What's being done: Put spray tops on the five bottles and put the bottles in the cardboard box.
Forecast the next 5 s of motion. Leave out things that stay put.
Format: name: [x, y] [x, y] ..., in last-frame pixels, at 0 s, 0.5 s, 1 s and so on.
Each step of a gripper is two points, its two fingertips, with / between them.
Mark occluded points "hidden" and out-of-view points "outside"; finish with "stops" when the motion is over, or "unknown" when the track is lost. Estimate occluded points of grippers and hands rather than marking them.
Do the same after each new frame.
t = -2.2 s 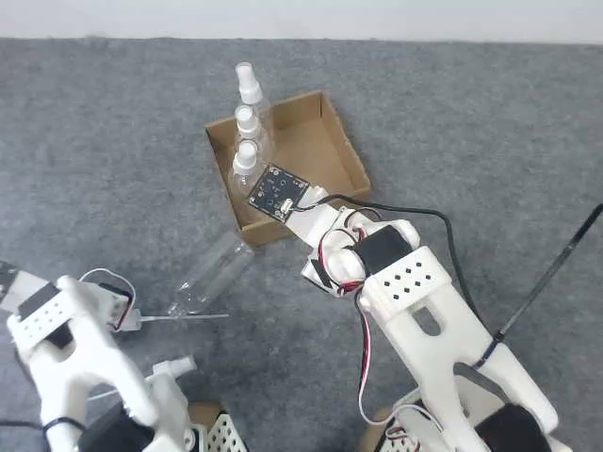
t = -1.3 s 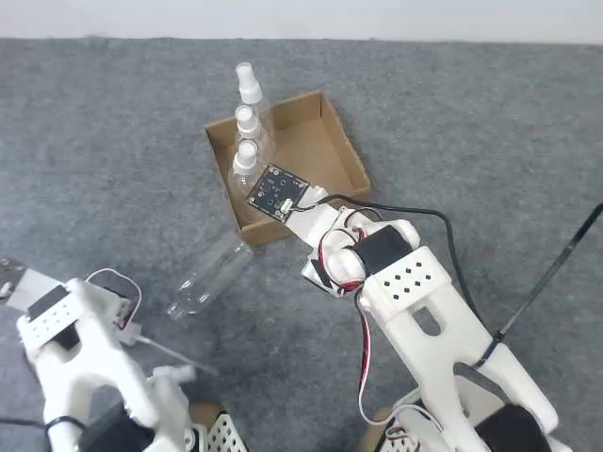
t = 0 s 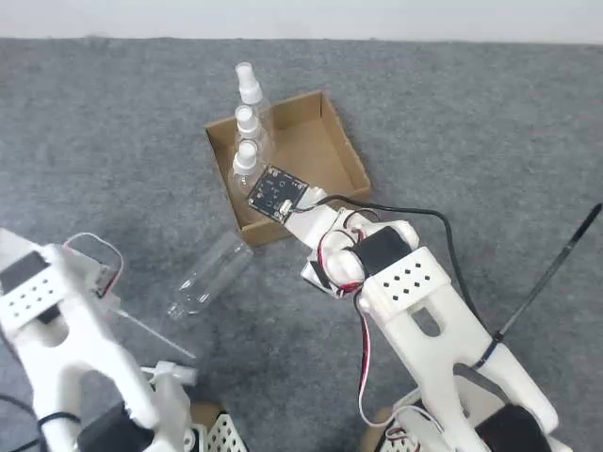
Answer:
white spray top with tube: [120, 312] [115, 307] [106, 297] [97, 287] [97, 281] [106, 263] [120, 248] [118, 234] [121, 218] stops
left gripper: [87, 302]/[96, 285] [81, 296]/[90, 279] [71, 286]/[80, 270] [59, 275]/[67, 259] [52, 264]/[58, 248] [58, 243]/[60, 227] [69, 224]/[71, 208] [68, 214]/[70, 198] [70, 205]/[75, 188] [70, 212]/[76, 194] [69, 215]/[75, 199]
right gripper: [307, 278]/[334, 250] [303, 284]/[330, 256] [303, 284]/[330, 256] [303, 284]/[329, 256] [302, 284]/[329, 256] [302, 284]/[329, 256] [302, 284]/[329, 256] [303, 282]/[329, 254] [303, 274]/[330, 245] [299, 272]/[326, 244] [290, 273]/[318, 245]

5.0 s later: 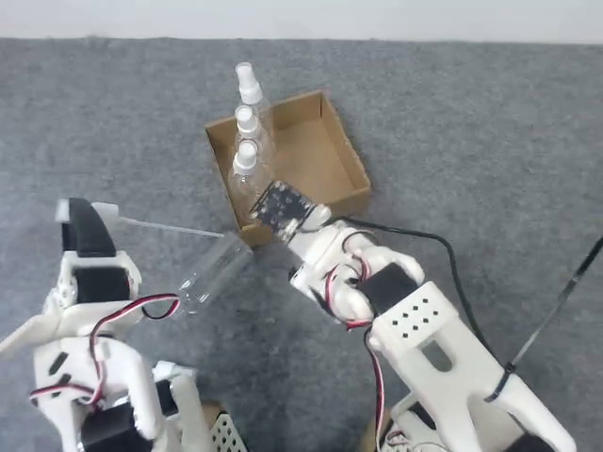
white spray top with tube: [121, 218] [142, 220] [161, 221] [177, 224] [192, 228] [207, 233] [222, 237] hidden hidden hidden [268, 254]
left gripper: [69, 215]/[75, 199] [93, 214]/[101, 197] [116, 213]/[125, 196] [133, 212]/[142, 196] [150, 214]/[162, 198] [168, 217]/[181, 202] [186, 221]/[201, 207] [204, 228]/[220, 216] [223, 236]/[241, 226] [239, 242]/[257, 234] [248, 243]/[266, 236]
right gripper: [290, 273]/[318, 245] [281, 285]/[307, 255] [273, 293]/[298, 262] [269, 291]/[294, 260] [269, 291]/[294, 260] [269, 291]/[294, 260] [269, 291]/[294, 260] [269, 291]/[294, 260] [269, 291]/[294, 260] [271, 288]/[296, 257] [274, 282]/[301, 251]

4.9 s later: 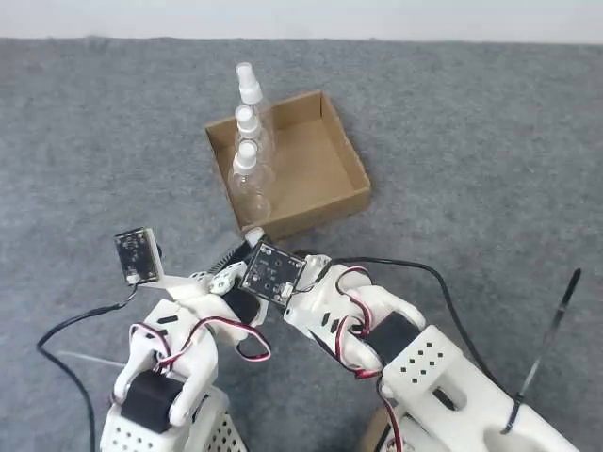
white spray top with tube: [269, 255] [268, 253] [270, 253] [277, 250] [285, 238] [299, 224] [314, 209] [338, 189] [352, 172] [330, 172] [338, 185]
clear plastic bottle: hidden hidden hidden hidden hidden hidden [332, 254] [341, 235] [342, 218] [318, 214] [323, 222]
left gripper: [248, 244]/[266, 237] [247, 241]/[266, 234] [247, 244]/[271, 238] [248, 246]/[292, 252] [232, 241]/[285, 234] [227, 240]/[282, 227] [226, 240]/[282, 224] [244, 248]/[301, 237] [261, 256]/[317, 249] [267, 257]/[321, 254] [261, 255]/[319, 247]
right gripper: [274, 283]/[300, 252] [275, 279]/[303, 247] [276, 277]/[305, 245] [283, 268]/[311, 235] [288, 262]/[320, 226] [294, 249]/[331, 220] [300, 234]/[342, 216] [314, 205]/[358, 196] [320, 181]/[366, 178] [297, 179]/[346, 173] [303, 191]/[354, 182]

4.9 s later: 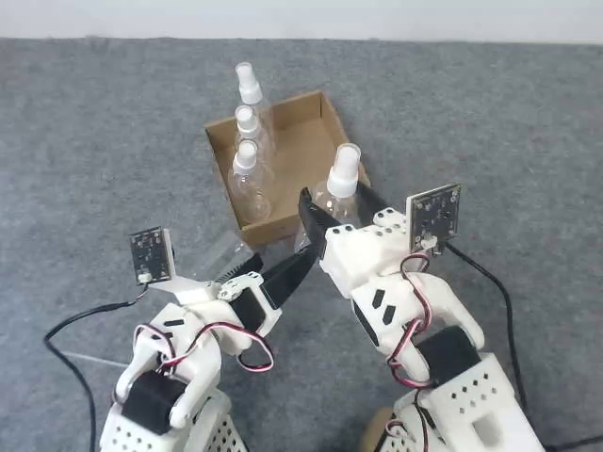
white spray top with tube: [340, 184] [331, 189] [336, 209] [337, 215] [334, 219] [343, 204] [352, 189] [338, 161] [318, 131] hidden hidden
clear plastic bottle: [325, 220] [316, 227] [301, 213] [302, 215] [304, 216] [320, 201] [335, 187] [328, 169] [316, 151] hidden hidden
left gripper: [259, 254]/[318, 245] [269, 259]/[323, 257] [256, 250]/[312, 243] [252, 252]/[309, 245] [204, 234]/[257, 212] [175, 235]/[225, 205] [146, 236]/[193, 198] [135, 238]/[180, 196] [127, 239]/[171, 196] stops
right gripper: [304, 189]/[356, 181] [296, 197]/[347, 187] [295, 193]/[328, 183] [297, 198]/[329, 187] [294, 204]/[327, 190] [305, 189]/[339, 175] [315, 174]/[352, 159] [305, 156]/[343, 142] [290, 137]/[330, 124] [295, 130]/[334, 118] [300, 123]/[338, 113]

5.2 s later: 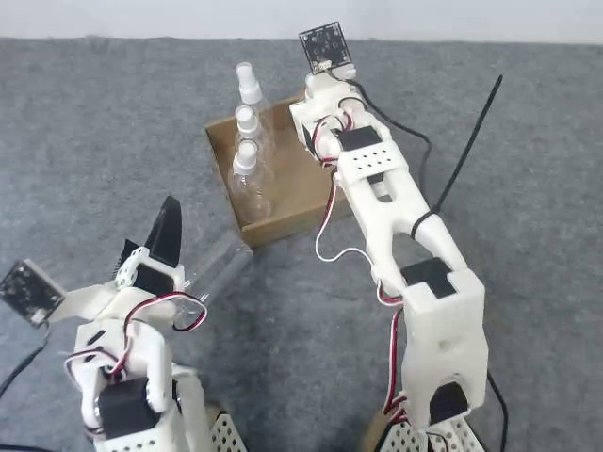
left gripper: [127, 239]/[171, 196] [127, 239]/[171, 196] [127, 239]/[171, 196] [127, 239]/[171, 196] [126, 237]/[170, 194] [123, 233]/[169, 190] [123, 233]/[169, 190] [118, 234]/[163, 191] [110, 237]/[153, 191] [101, 240]/[142, 192] [88, 242]/[128, 192]
right gripper: [301, 121]/[339, 110] [300, 119]/[338, 110] [300, 120]/[338, 111] [301, 126]/[340, 116] [301, 129]/[342, 118] [303, 135]/[348, 123] [305, 141]/[351, 128] [300, 151]/[345, 136] [291, 164]/[332, 145] [279, 179]/[318, 156] [260, 200]/[298, 172]

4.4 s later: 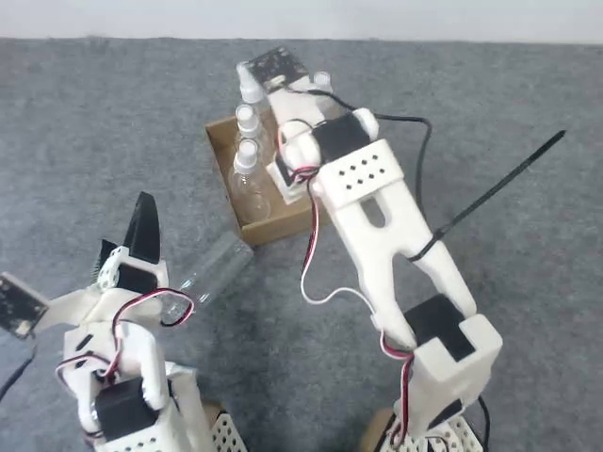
left gripper: [104, 239]/[145, 192] [90, 241]/[131, 192] [77, 243]/[116, 191] [45, 274]/[82, 216] [0, 323]/[34, 257] [0, 363]/[9, 294] [8, 369]/[33, 304] [20, 372]/[48, 311] [26, 373]/[56, 314] stops
right gripper: [283, 175]/[322, 153] [264, 196]/[302, 169] [245, 216]/[281, 186] [232, 239]/[265, 206] [222, 264]/[253, 228] [205, 290]/[230, 250] [202, 288]/[226, 249] [197, 303]/[209, 262] [204, 310]/[191, 270] [204, 309]/[184, 275] [203, 307]/[183, 277]

